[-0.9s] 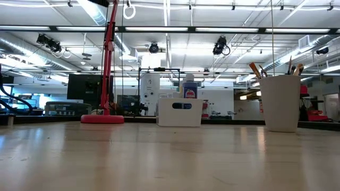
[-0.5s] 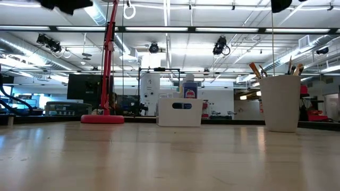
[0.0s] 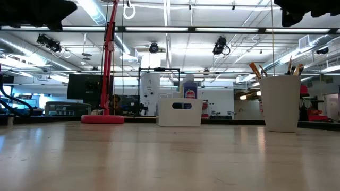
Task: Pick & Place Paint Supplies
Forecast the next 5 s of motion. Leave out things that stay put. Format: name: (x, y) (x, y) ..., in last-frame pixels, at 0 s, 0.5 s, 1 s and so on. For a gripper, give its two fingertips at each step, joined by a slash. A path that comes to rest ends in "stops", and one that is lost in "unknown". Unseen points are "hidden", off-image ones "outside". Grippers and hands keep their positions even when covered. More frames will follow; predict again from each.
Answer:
robot's left gripper: (78, 10)/(76, 9) (80, 13)/(79, 12) (89, 35)/(88, 35) (89, 44)/(88, 43) stops
robot's right gripper: outside/(275, 0) (290, 0)/(285, 4) (295, 11)/(290, 15) (303, 22)/(295, 25) (305, 26)/(297, 30) stops

